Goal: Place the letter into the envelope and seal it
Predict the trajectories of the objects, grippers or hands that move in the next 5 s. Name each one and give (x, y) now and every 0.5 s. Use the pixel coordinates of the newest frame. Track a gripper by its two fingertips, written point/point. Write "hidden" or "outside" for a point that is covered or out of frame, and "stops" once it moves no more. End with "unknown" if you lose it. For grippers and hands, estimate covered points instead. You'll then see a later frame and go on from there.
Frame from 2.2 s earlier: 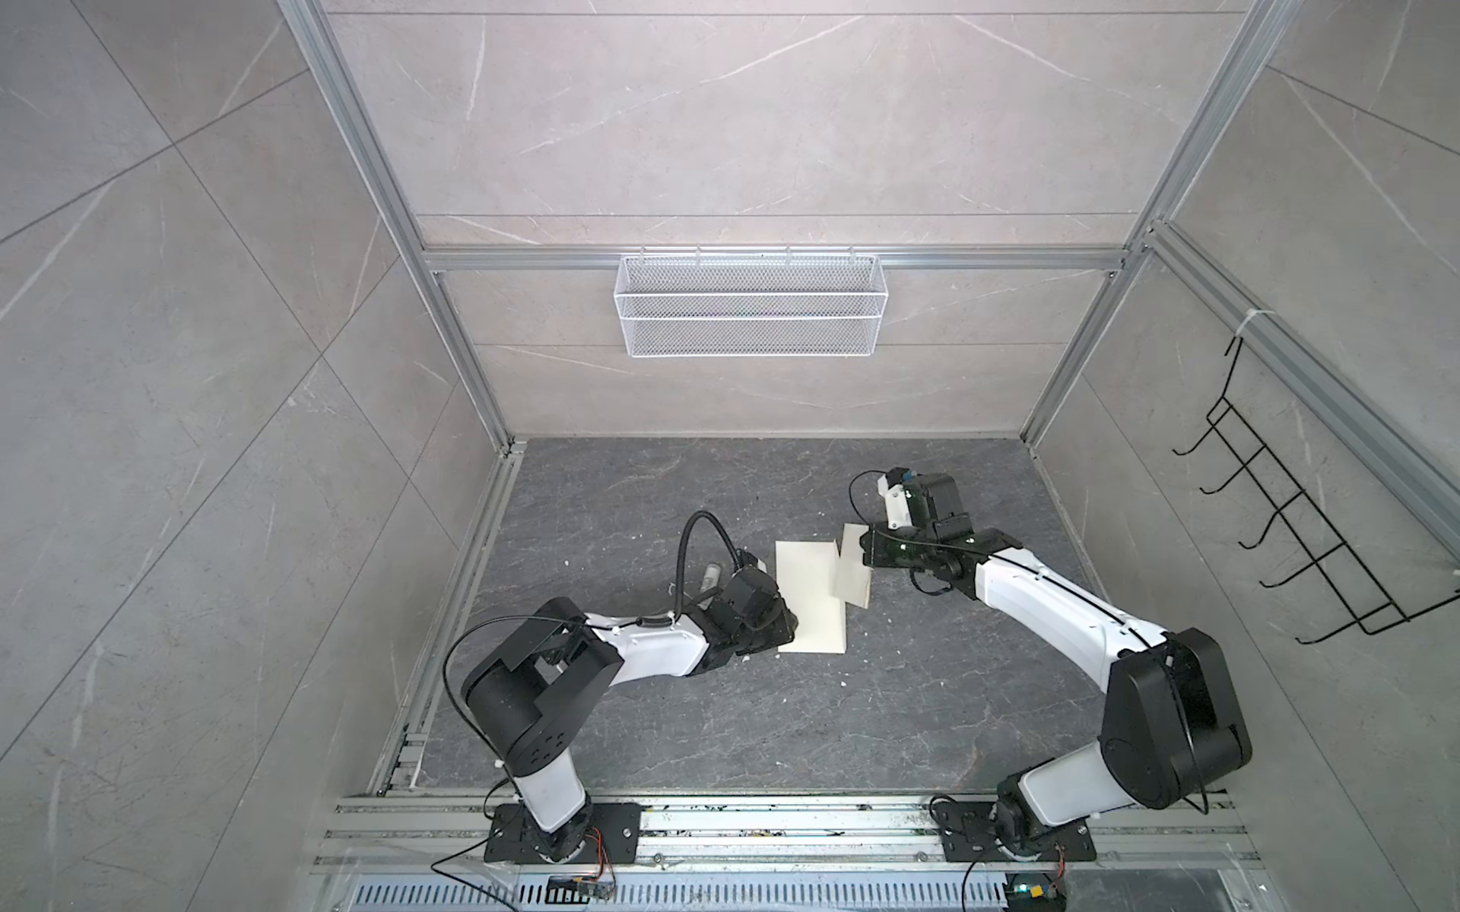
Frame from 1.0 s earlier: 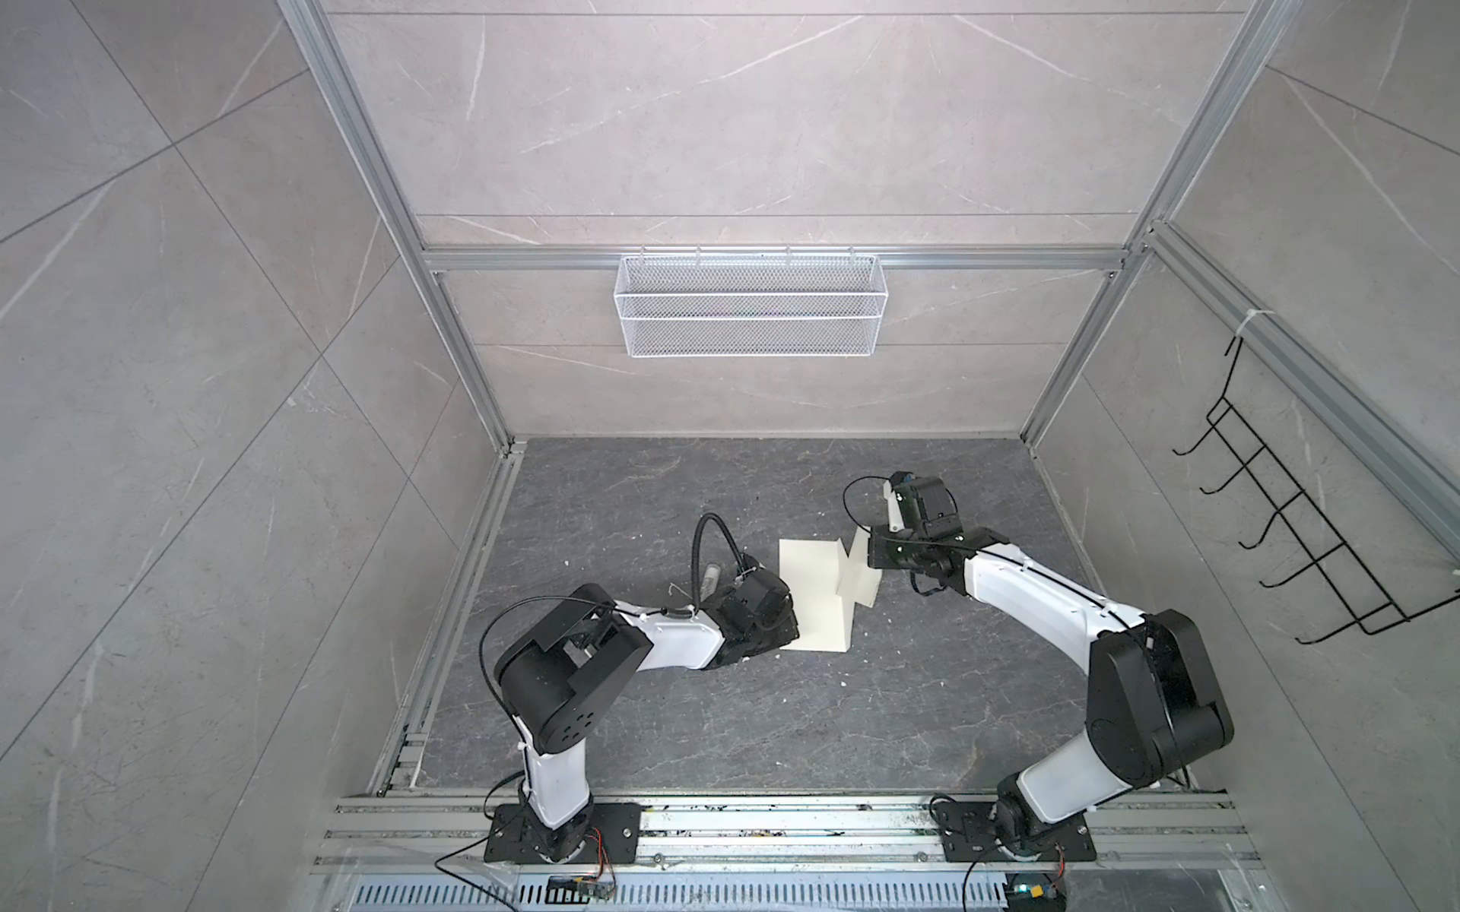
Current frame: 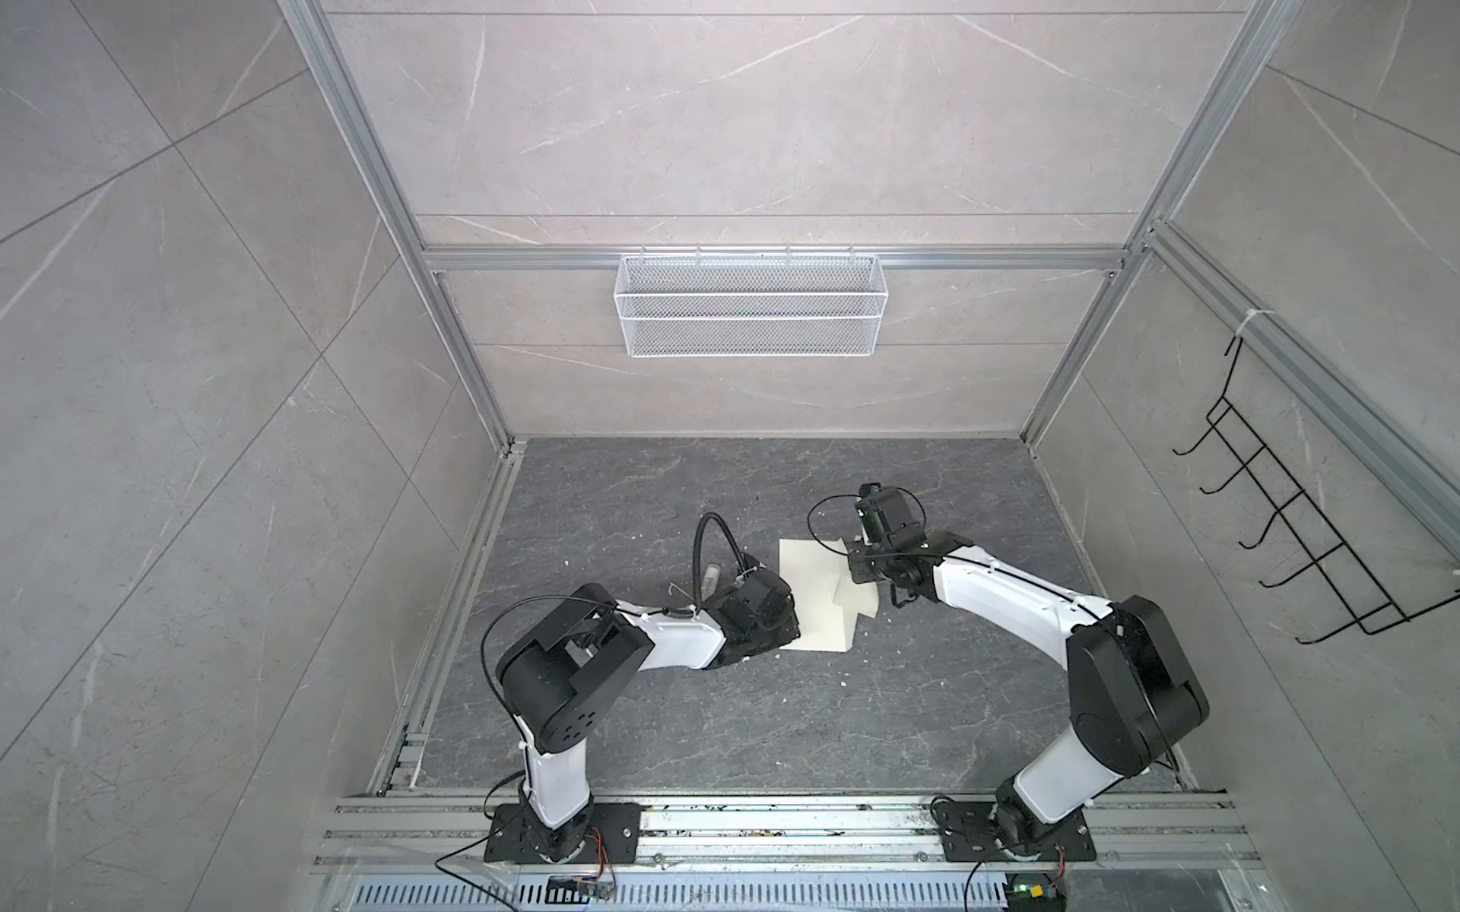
left gripper: (794, 638)/(801, 629) (794, 638)/(801, 629) (794, 638)/(801, 629) (794, 638)/(801, 629) (794, 638)/(801, 629) (794, 638)/(801, 629) (794, 638)/(801, 629) (795, 635)/(801, 623) (801, 618)/(802, 590) (802, 600)/(803, 570) (799, 598)/(803, 577)

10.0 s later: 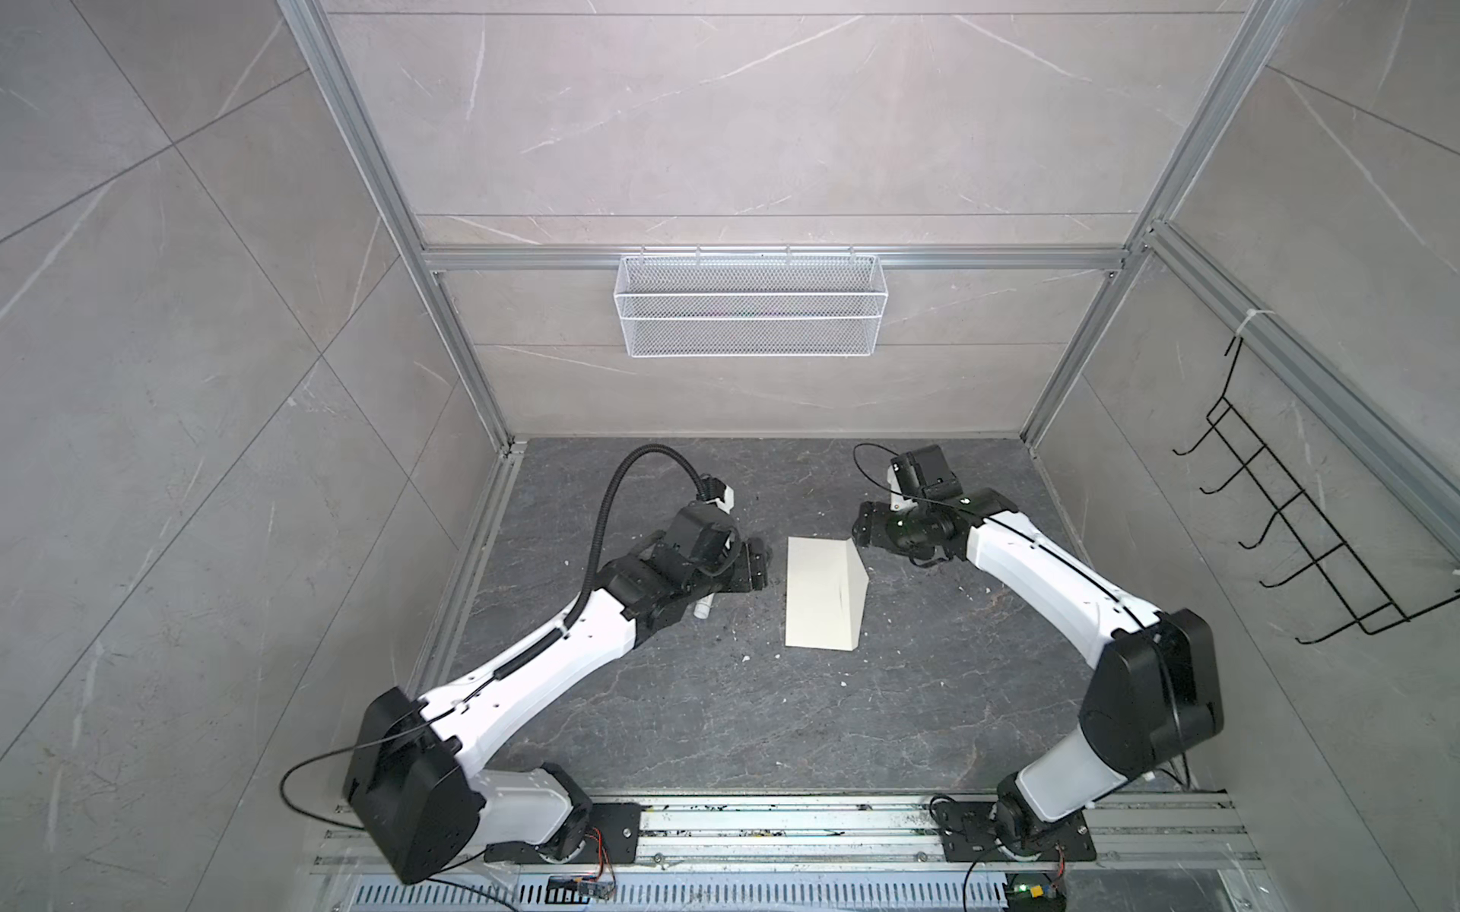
cream envelope: (826, 593) (826, 593) (817, 593) (817, 506) (821, 545) (819, 575) (817, 588) stops
left gripper: (762, 586)/(764, 543) (725, 629)/(725, 584) (714, 638)/(716, 593) (707, 641)/(709, 595) (710, 644)/(715, 597) (714, 643)/(719, 593) (714, 643)/(719, 593) (714, 643)/(719, 595) (718, 638)/(720, 590) (722, 622)/(722, 578) (721, 610)/(714, 578)
right gripper: (858, 545)/(858, 522) (849, 570)/(844, 556) (849, 575)/(842, 565) (869, 515)/(862, 504) (835, 562)/(838, 551) (796, 602)/(805, 591) (780, 622)/(789, 611) (789, 618)/(798, 602) (842, 581)/(850, 549) (838, 575)/(842, 538) (834, 598)/(833, 562)

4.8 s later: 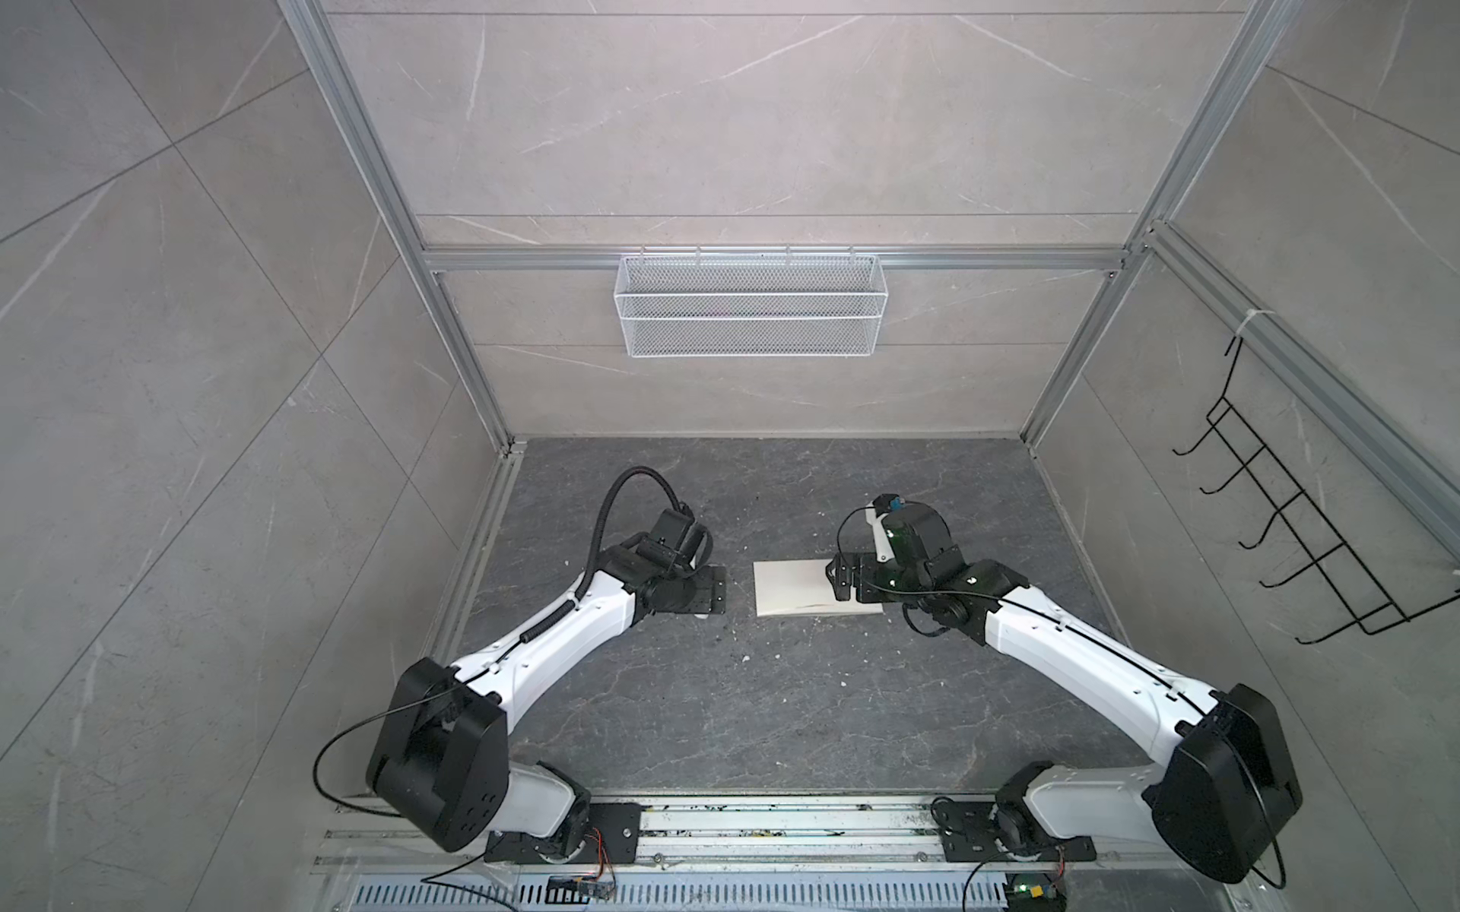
white glue stick: (707, 593) (707, 593) (707, 593) (706, 593) (705, 575) (707, 555) (715, 572) (725, 586) (732, 594) stops
translucent glue cap: hidden hidden hidden hidden hidden (712, 536) (722, 553) (736, 570) (745, 580) stops
left gripper: (721, 611)/(721, 572) (721, 607)/(703, 586) (721, 605)/(686, 598) (717, 605)/(689, 599) (711, 590)/(698, 579) (713, 573)/(699, 557) (725, 586)/(705, 571) (735, 598)/(716, 581) (741, 605)/(723, 587) stops
right gripper: (833, 597)/(833, 561) (835, 599)/(833, 563) (837, 600)/(833, 565) (837, 600)/(833, 565) (832, 592)/(820, 559) (814, 571)/(784, 540) (798, 570)/(758, 542) (794, 578)/(753, 552) (784, 589)/(749, 566) (764, 591)/(746, 575) (758, 589)/(746, 577)

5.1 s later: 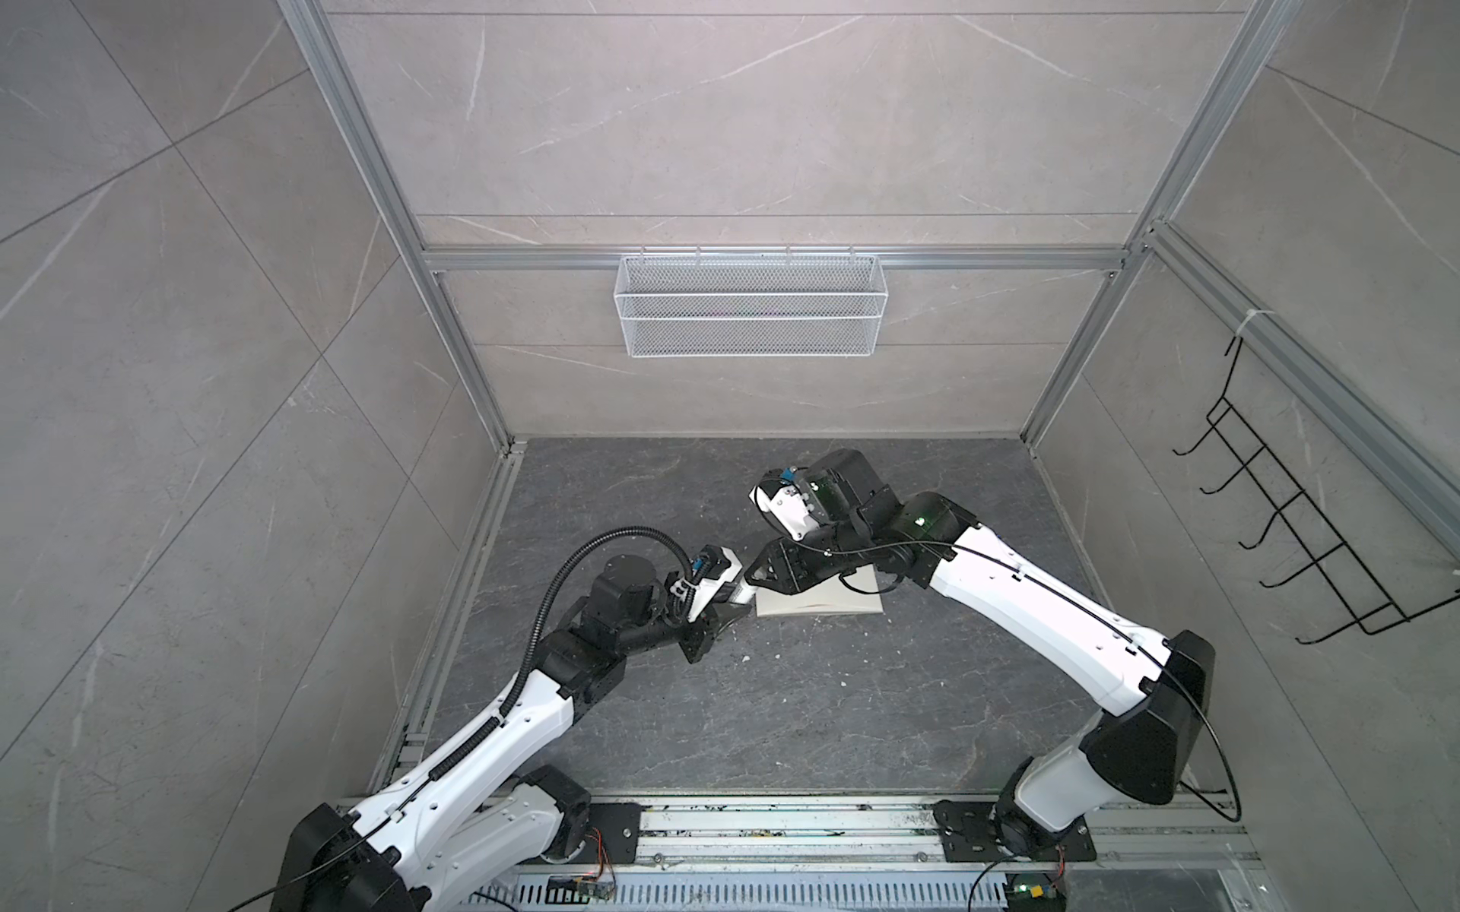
translucent glue cap: (748, 581) (751, 581) hidden hidden hidden hidden hidden hidden (892, 531) hidden hidden
right gripper: (757, 588)/(746, 577) (760, 588)/(748, 577) (780, 561)/(769, 549) (844, 527)/(835, 513) (876, 521)/(867, 511) (887, 522)/(878, 515) (891, 526)/(880, 520) (895, 531)/(879, 526) (908, 531)/(876, 527) (848, 557)/(809, 534) (805, 587)/(759, 556)

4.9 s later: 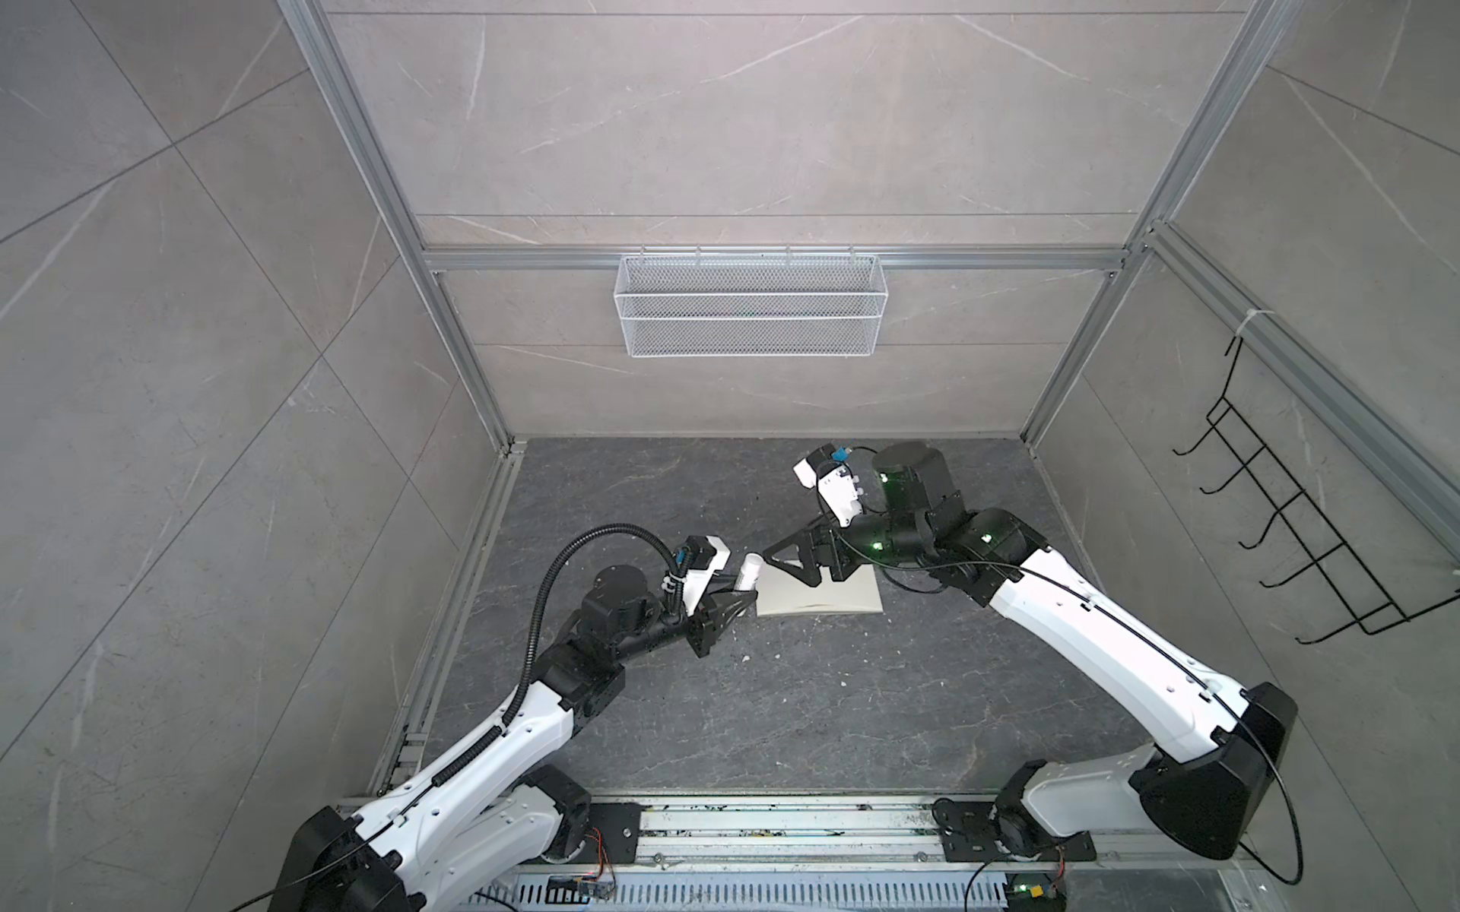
white glue stick: (744, 584) (744, 585) (745, 586) (751, 588) (753, 596) (753, 601) (753, 602) (755, 604) (755, 609) (733, 580) (710, 549)
left gripper: (755, 595)/(732, 584) (755, 595)/(734, 584) (757, 599)/(735, 583) (765, 617)/(740, 584) (767, 627)/(742, 592) (770, 623)/(747, 597) (773, 622)/(754, 601) (775, 621)/(759, 604) (777, 619)/(763, 603) (751, 585)/(731, 576) (724, 549)/(701, 552)
right gripper: (810, 586)/(762, 554) (783, 590)/(748, 564) (762, 593)/(738, 574) (764, 597)/(741, 584) (764, 607)/(742, 600) (764, 611)/(744, 604) (764, 611)/(744, 604) (766, 613)/(744, 604) (776, 618)/(744, 603) (799, 622)/(757, 591) (786, 627)/(743, 584)

